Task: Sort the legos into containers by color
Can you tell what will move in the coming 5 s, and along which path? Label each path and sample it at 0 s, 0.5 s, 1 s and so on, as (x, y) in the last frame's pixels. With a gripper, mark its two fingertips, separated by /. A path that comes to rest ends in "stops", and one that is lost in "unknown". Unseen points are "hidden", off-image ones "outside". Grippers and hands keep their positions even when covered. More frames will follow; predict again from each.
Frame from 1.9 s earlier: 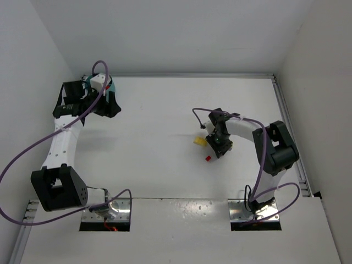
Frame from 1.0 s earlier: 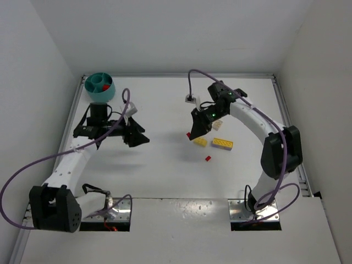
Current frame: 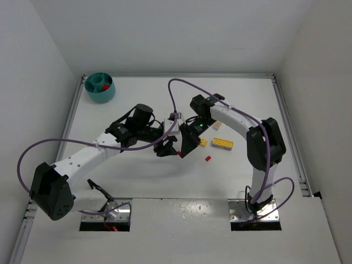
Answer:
small red lego: (180, 153) (181, 155) (181, 154) (169, 148) (124, 103) (110, 95) (101, 90) (100, 91) hidden hidden hidden
robot's left gripper: (177, 141)/(178, 153) (181, 148)/(181, 157) (182, 153)/(182, 156) (169, 146)/(169, 149) (119, 100)/(121, 101) (99, 88)/(102, 89) (98, 90)/(99, 90) (92, 84)/(99, 86) (99, 85)/(107, 89) (114, 104)/(122, 112) (121, 114)/(128, 121)
robot's right gripper: (181, 156)/(181, 156) (181, 157)/(181, 157) (183, 158)/(183, 157) (185, 148)/(186, 146) (197, 144)/(202, 140) (197, 142)/(202, 138) (197, 142)/(202, 138) (198, 142)/(203, 138) (212, 163)/(216, 158) (211, 163)/(211, 156) (211, 162)/(206, 152)

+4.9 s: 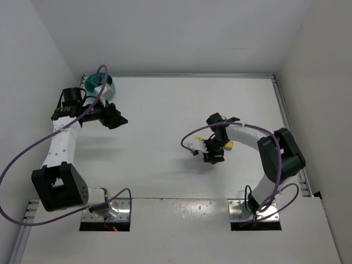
small red lego: hidden hidden (193, 147) (178, 133) (174, 136) (174, 135) (163, 127) (122, 99) (99, 87) (97, 88) hidden
robot's left gripper: (121, 113)/(128, 121) (122, 115)/(128, 123) (129, 128)/(134, 134) (153, 138)/(157, 142) (171, 127)/(174, 128) (173, 130)/(176, 130) (174, 131)/(175, 131) (131, 94)/(132, 94) (97, 85)/(99, 85) (95, 85)/(96, 85) (93, 86)/(101, 85)
robot's right gripper: (212, 164)/(208, 154) (209, 160)/(206, 154) (204, 158)/(204, 156) (178, 133)/(179, 132) (174, 137)/(175, 135) (175, 134)/(175, 133) (175, 135)/(177, 131) (187, 135)/(192, 127) (201, 140)/(207, 133) (207, 137)/(215, 130) (220, 135)/(226, 129)

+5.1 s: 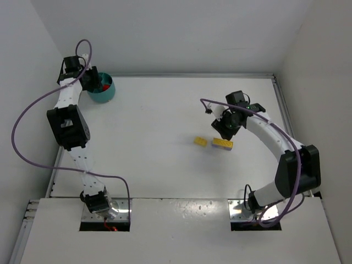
long yellow lego plate: (223, 144) (223, 144) (223, 144) (221, 142) (211, 137) (196, 140) (194, 142) (193, 143) (195, 139) (201, 122) (203, 118)
small purple lego: (216, 145) (216, 145) (216, 145) (213, 142) (203, 136) (188, 136) (186, 137) (185, 137) (175, 136) (129, 121) (85, 97)
small purple lego: (228, 147) (228, 147) (228, 147) (226, 146) (214, 145) (197, 149) (194, 151) (193, 152) (195, 148) (200, 132) (202, 127)
robot's left gripper: (95, 87)/(102, 86) (107, 81)/(116, 81) (112, 91)/(120, 90) (114, 95)/(122, 94) (149, 122)/(154, 124) (174, 132)/(176, 137) (183, 139)/(184, 144) (185, 136)/(186, 141) (182, 138)/(182, 141) (116, 112)/(120, 114) (73, 91)/(78, 91)
robot's right gripper: (223, 137)/(228, 130) (222, 143)/(225, 134) (223, 146)/(226, 137) (224, 146)/(225, 142) (208, 136)/(210, 131) (194, 146)/(194, 144) (192, 146)/(192, 145) (192, 147)/(191, 146) (193, 145)/(192, 144) (200, 127)/(202, 123) (201, 121)/(204, 118)

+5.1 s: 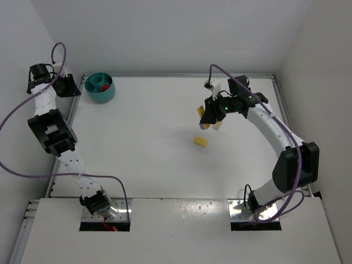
long yellow lego plate: (203, 117) (203, 117) (203, 118) (202, 119) (196, 119) (190, 121) (190, 122) (190, 122) (194, 118) (196, 117) (196, 118)
small purple lego: (79, 93) (87, 86) (90, 87) (91, 89) hidden (91, 89) (91, 89) (91, 89) hidden hidden (91, 89)
small purple lego: (202, 126) (203, 126) (203, 127) (201, 128) (193, 129) (187, 131) (187, 132) (185, 134) (146, 119) (95, 93) (82, 82)
robot's left gripper: (75, 93)/(80, 93) (83, 86)/(88, 86) (87, 86)/(92, 86) (84, 84)/(94, 84) (141, 106)/(146, 111) (176, 128)/(179, 134) (185, 129)/(187, 135) (187, 129)/(188, 132) (154, 125)/(156, 127) (75, 80)/(81, 80) (76, 82)/(81, 81)
robot's right gripper: (201, 121)/(204, 118) (201, 121)/(204, 118) (201, 122)/(204, 119) (201, 122)/(204, 120) (191, 120)/(193, 118) (188, 123)/(187, 123) (188, 126)/(187, 125) (187, 126)/(187, 125) (194, 116)/(194, 114) (194, 121)/(195, 119) (194, 121)/(195, 119)

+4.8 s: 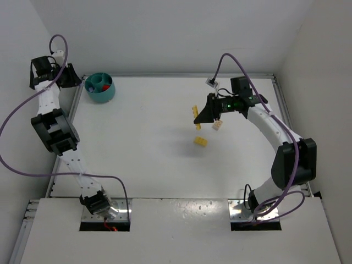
long yellow lego plate: (196, 118) (196, 118) (196, 118) (196, 118) (182, 134) (174, 146) (177, 136) (177, 131) (176, 130) stops
small purple lego: (81, 82) (84, 82) (89, 84) (91, 87) hidden hidden (91, 88) stops
robot's left gripper: (75, 81)/(80, 81) (79, 82)/(84, 81) (86, 83)/(91, 82) (84, 85)/(94, 84) (98, 72)/(103, 73) (150, 105)/(152, 119) (151, 130)/(155, 138) (160, 122)/(166, 123) (162, 118)/(168, 118) (165, 120)/(172, 121) (169, 123)/(170, 123)
robot's right gripper: (194, 121)/(195, 119) (194, 121)/(195, 119) (194, 121)/(195, 119) (194, 121)/(195, 119) (185, 134)/(186, 131) (174, 151)/(173, 149) (176, 145)/(178, 141) (176, 133)/(179, 129) (173, 133)/(176, 129) stops

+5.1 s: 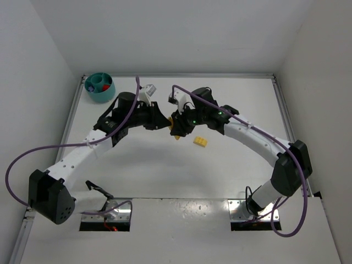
long yellow lego plate: (174, 128) (136, 99) (92, 83) (90, 68) (93, 74) (97, 78) (95, 81) (94, 81) (94, 81) hidden (94, 81)
short yellow lego brick: (201, 141) (201, 141) (201, 141) (201, 141) (201, 141) (201, 141) (201, 141) (201, 141) (201, 141) (200, 141) (184, 143)
robot's left gripper: (168, 122)/(170, 122) (130, 94)/(133, 94) (86, 77)/(88, 76) (83, 62)/(86, 61) (88, 69)/(91, 68) (85, 71)/(95, 68) (86, 70)/(101, 69) (98, 86)/(112, 88) (105, 92)/(117, 95) (114, 105)/(124, 108) (135, 122)/(141, 135)
robot's right gripper: (171, 132)/(174, 128) (174, 130)/(181, 120) (179, 129)/(187, 120) (179, 130)/(187, 121) (180, 130)/(187, 122) (184, 132)/(192, 124) (197, 157)/(204, 148) (199, 154)/(207, 146) (200, 149)/(207, 141) (200, 146)/(203, 143) (187, 144)/(187, 143)

